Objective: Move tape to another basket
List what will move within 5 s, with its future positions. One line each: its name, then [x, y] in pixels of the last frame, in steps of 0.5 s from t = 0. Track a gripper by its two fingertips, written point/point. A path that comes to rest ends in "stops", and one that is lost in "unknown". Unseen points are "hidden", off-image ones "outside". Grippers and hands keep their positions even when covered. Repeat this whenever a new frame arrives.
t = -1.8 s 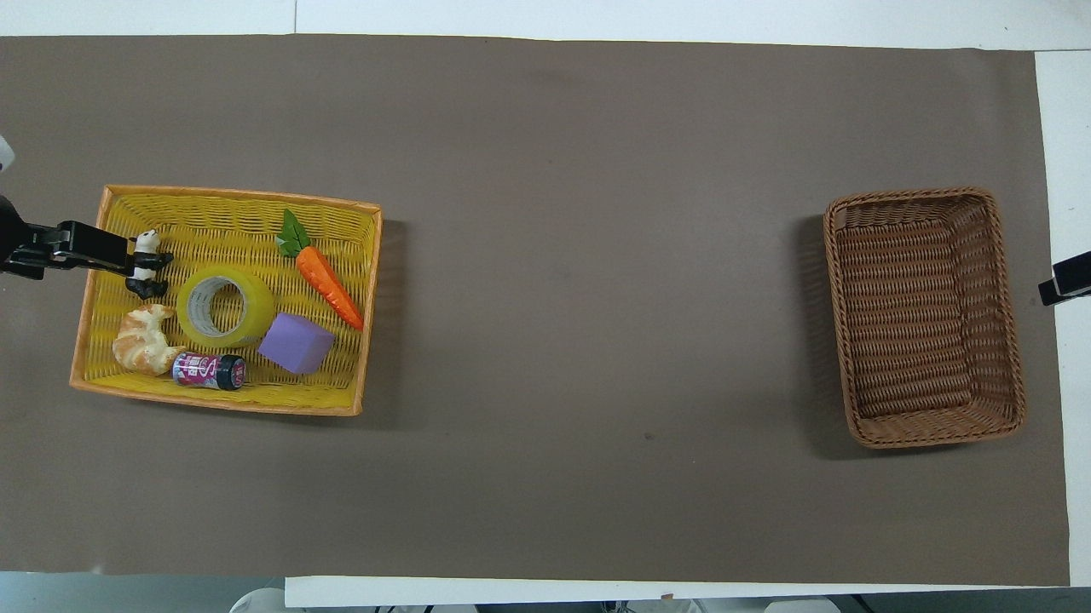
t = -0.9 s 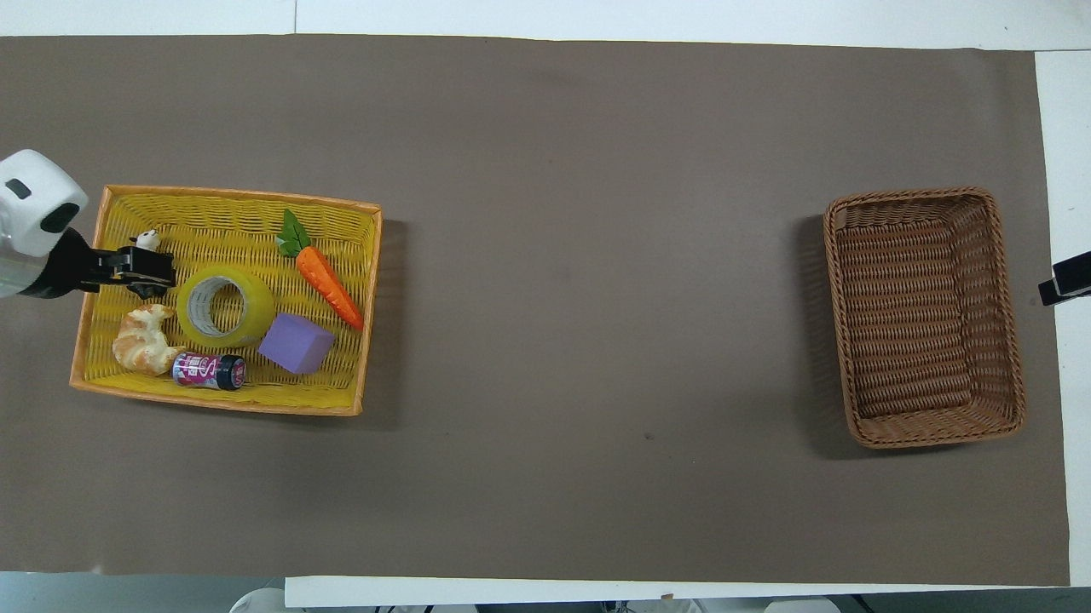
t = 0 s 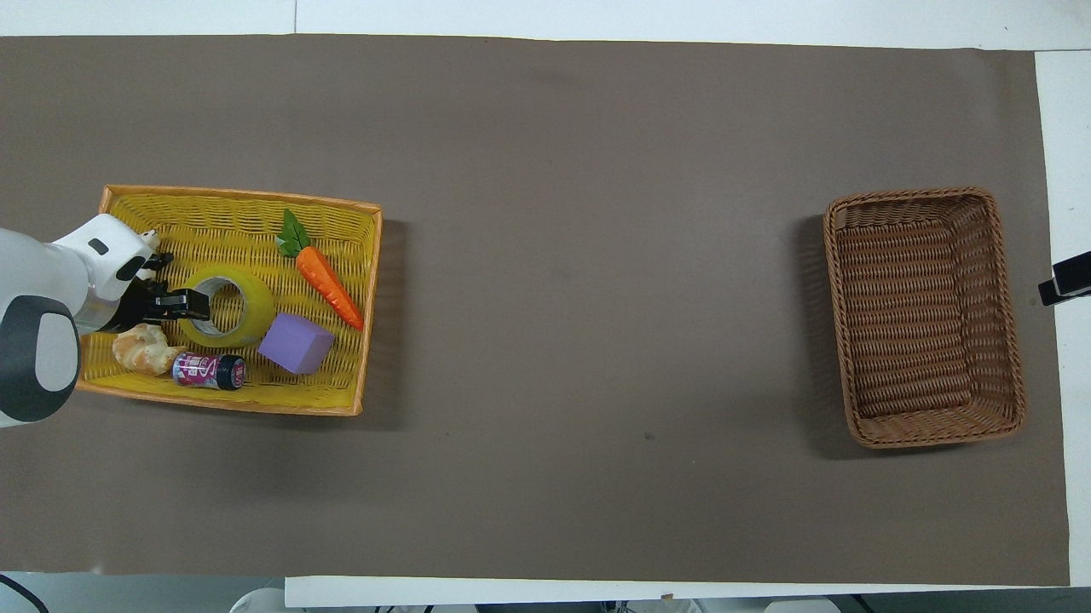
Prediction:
yellow tape roll: [225, 306] [225, 306] [229, 309] [221, 268] [403, 289] [534, 299] [552, 305] [563, 313] stops
robot's left gripper: [202, 311]/[156, 316] [224, 317]/[188, 320] [214, 316]/[200, 318] [182, 274]/[166, 276] [397, 302]/[381, 305] [513, 305]/[497, 309] [529, 312]/[513, 316] [540, 320]/[524, 325] stops
robot's right gripper: outside/[1048, 295] outside/[1048, 295] outside/[1048, 295] outside/[1038, 293] outside/[1039, 293] outside/[1013, 289] [976, 283]/[928, 280] [808, 289]/[786, 277] [710, 278]/[689, 260] [689, 287]/[667, 279] [623, 286]/[596, 277]

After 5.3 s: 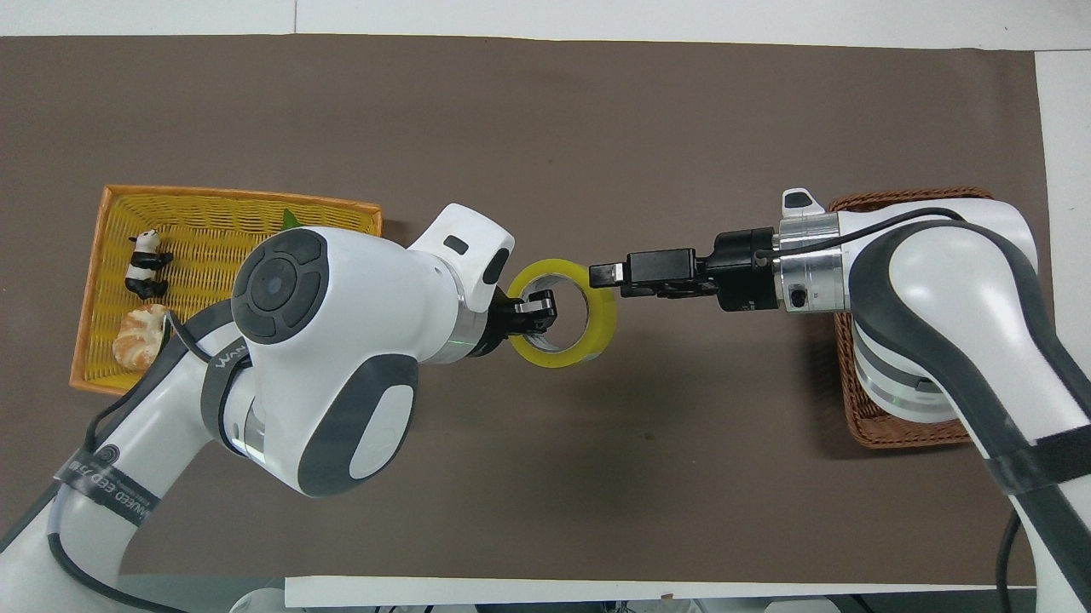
yellow tape roll: [561, 313] [561, 313] [561, 313] [561, 312] [564, 312] [610, 314] [759, 336] [887, 370] [958, 379] [963, 354] [943, 337]
robot's left gripper: [538, 321]/[522, 325] [538, 321]/[522, 325] [538, 321]/[522, 325] [538, 320]/[522, 325] [538, 322]/[521, 327] [440, 287]/[365, 317] [203, 242]/[119, 266] [97, 244]/[12, 260] [94, 244]/[8, 261] [93, 245]/[7, 257] [106, 256]/[20, 263]
robot's right gripper: [614, 289]/[585, 279] [607, 291]/[576, 281] [601, 291]/[575, 282] [595, 290]/[577, 284] [594, 291]/[576, 285] [633, 290]/[618, 283] [790, 310]/[782, 305] [924, 356]/[922, 351] [978, 357]/[976, 357] [985, 332]/[983, 331] [961, 313]/[957, 311]

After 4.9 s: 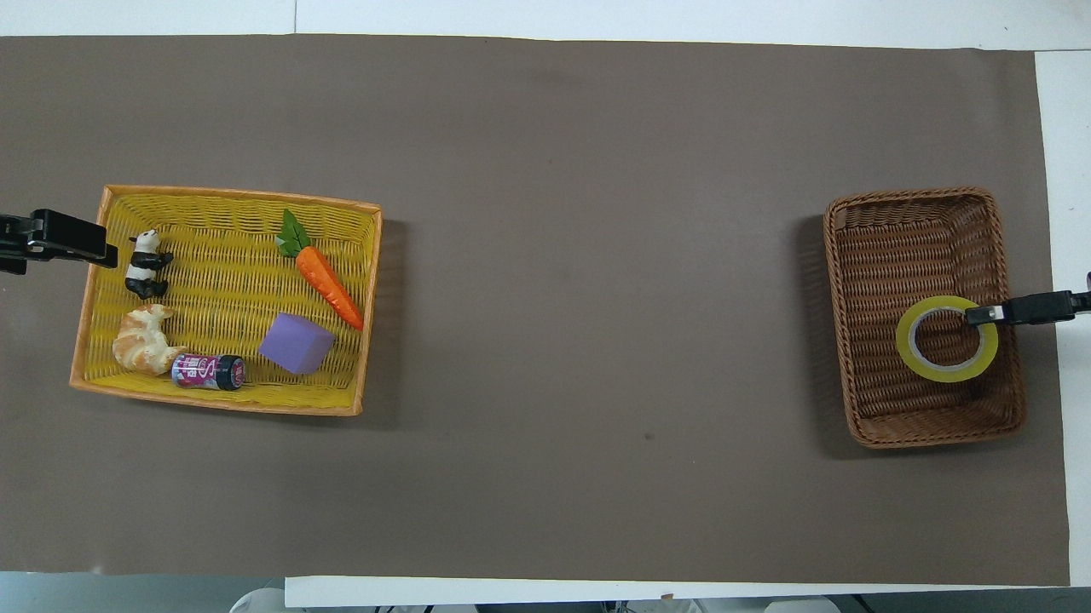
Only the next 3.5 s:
robot's right gripper: [966, 317]/[963, 315] [954, 311]/[950, 309] [966, 309]/[960, 306] [984, 287]/[978, 287] [994, 267]/[967, 270] [1062, 286]/[994, 305] outside/[1061, 355] outside/[1056, 340]

